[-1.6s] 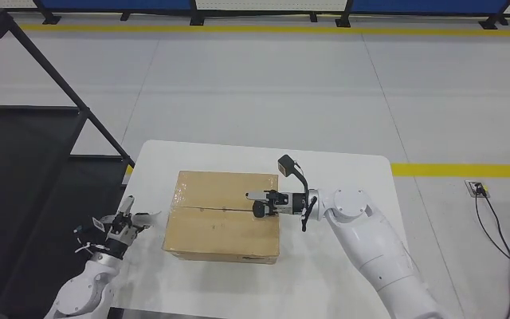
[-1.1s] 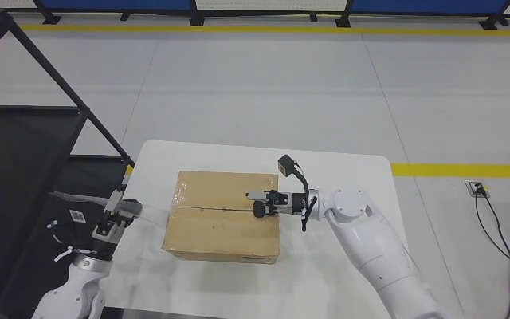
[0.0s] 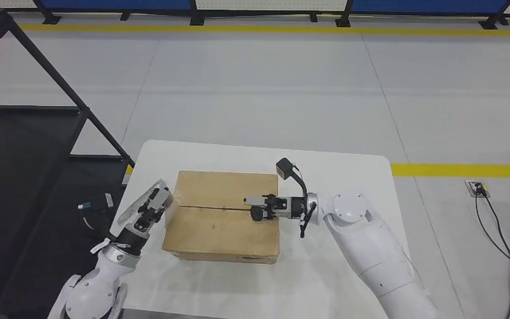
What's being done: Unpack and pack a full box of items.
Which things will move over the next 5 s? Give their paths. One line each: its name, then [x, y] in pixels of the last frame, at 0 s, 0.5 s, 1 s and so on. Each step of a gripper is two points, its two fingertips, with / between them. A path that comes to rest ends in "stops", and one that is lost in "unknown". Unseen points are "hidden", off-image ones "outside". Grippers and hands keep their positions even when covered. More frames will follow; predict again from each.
clear packing tape strip: [153, 195] [162, 196] [171, 197] [183, 199] [192, 200] [197, 199] [203, 199] [209, 202] [216, 208] [218, 211] [218, 213]
robot's left gripper: [164, 191]/[165, 190] [176, 188]/[181, 186] [189, 187]/[197, 185] [200, 188]/[210, 187] [207, 185]/[220, 184] [205, 176]/[219, 171] [220, 180]/[238, 177] [231, 186]/[252, 187] [236, 189]/[258, 191] [238, 191]/[261, 194] [232, 187]/[249, 188]
robot's right gripper: [246, 199]/[253, 210] [252, 195]/[258, 207] [251, 196]/[258, 209] [252, 195]/[259, 209] [252, 199]/[259, 213] [254, 201]/[260, 214] [257, 202]/[262, 215] [260, 201]/[264, 214] [268, 199]/[269, 210] [281, 199]/[274, 207] [275, 190]/[270, 199]

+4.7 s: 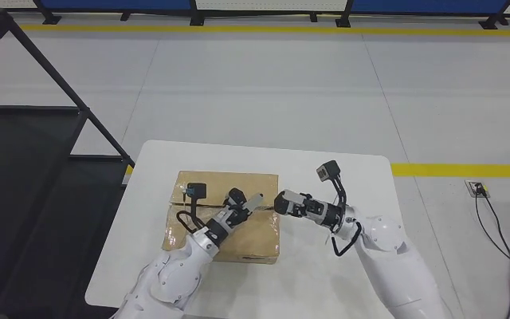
robot's left gripper: [239, 192]/[262, 196] [215, 179]/[221, 178] [121, 187]/[104, 190] [105, 212]/[91, 214] [99, 223]/[82, 224] [97, 230]/[78, 231] [102, 232]/[84, 233] [109, 230]/[93, 231] [118, 228]/[104, 227] [123, 225]/[111, 223] [126, 224]/[115, 222]
robot's right gripper: [285, 193]/[276, 200] [269, 190]/[265, 199] [242, 187]/[249, 201] [224, 192]/[236, 207] [197, 195]/[216, 210] [175, 192]/[198, 209] [156, 201]/[182, 214] [167, 200]/[191, 214] [187, 196]/[208, 212] [203, 193]/[221, 210] [219, 195]/[238, 211]

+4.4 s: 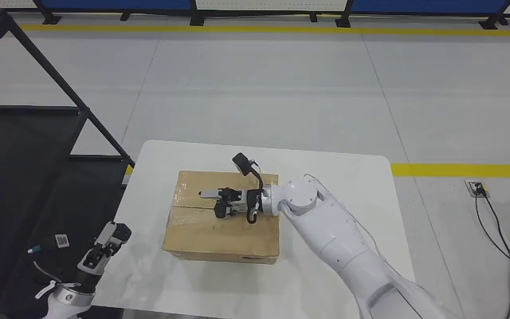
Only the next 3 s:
robot's left gripper: [123, 225]/[111, 224] [125, 224]/[114, 222] [127, 224]/[117, 222] [127, 224]/[116, 222] [122, 221]/[110, 218] [114, 217]/[99, 215] [114, 217]/[99, 215]
robot's right gripper: [200, 192]/[218, 209] [215, 196]/[234, 212] [237, 196]/[256, 212] [250, 192]/[268, 210] [272, 188]/[284, 206] [301, 187]/[304, 203] [301, 187]/[304, 203]

